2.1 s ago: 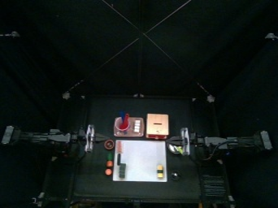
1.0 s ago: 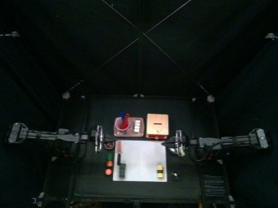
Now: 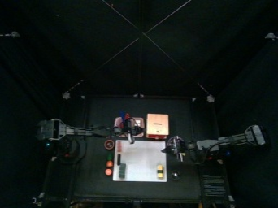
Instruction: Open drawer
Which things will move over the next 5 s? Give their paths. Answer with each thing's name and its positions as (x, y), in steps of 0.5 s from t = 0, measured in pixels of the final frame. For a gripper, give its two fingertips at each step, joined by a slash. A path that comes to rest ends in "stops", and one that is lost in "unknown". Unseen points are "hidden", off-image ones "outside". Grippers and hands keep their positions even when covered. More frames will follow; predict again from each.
left gripper: (144, 130)/(144, 131) (155, 128)/(155, 129) (157, 128)/(157, 129) (157, 127)/(157, 128) (157, 127)/(157, 128) (157, 127)/(157, 128) stops
right gripper: (161, 152)/(161, 150) (161, 152)/(161, 151) (161, 150)/(161, 150) (160, 144)/(160, 143) (158, 142)/(159, 140) (155, 140)/(157, 137) (155, 138)/(158, 135) (154, 138)/(157, 135) (154, 138)/(157, 135) (154, 137)/(155, 136) (152, 141)/(152, 140)

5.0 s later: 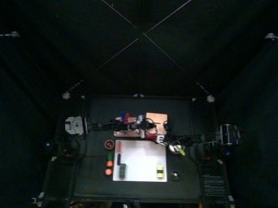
right gripper: (152, 141)/(152, 139) (150, 149)/(151, 148) (150, 148)/(151, 146) (152, 142)/(153, 140) (151, 140)/(154, 138) (152, 140)/(155, 137) (153, 139)/(156, 136) (153, 138)/(156, 135) (153, 137)/(155, 135) stops

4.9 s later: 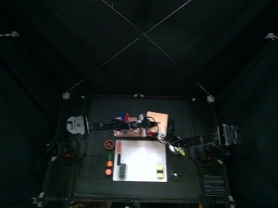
wooden drawer with red front: (156, 128) (156, 131) (155, 134) (154, 138) stops
left gripper: (157, 124)/(157, 125) (157, 124)/(157, 125) (157, 124)/(157, 125) (157, 124)/(157, 125) (157, 124)/(157, 125) (157, 124)/(157, 125) (156, 124)/(156, 125) (155, 123)/(155, 125) (153, 122)/(153, 124) (147, 127)/(146, 129) (132, 133)/(131, 139)
right gripper: (154, 137)/(155, 136) (151, 141)/(152, 140) (149, 145)/(150, 144) (148, 150)/(149, 149) (149, 151)/(150, 150) (148, 151)/(152, 152) (149, 153)/(153, 154) (150, 155)/(153, 156) (155, 158)/(158, 155) (159, 154)/(161, 146) (160, 144)/(161, 134)

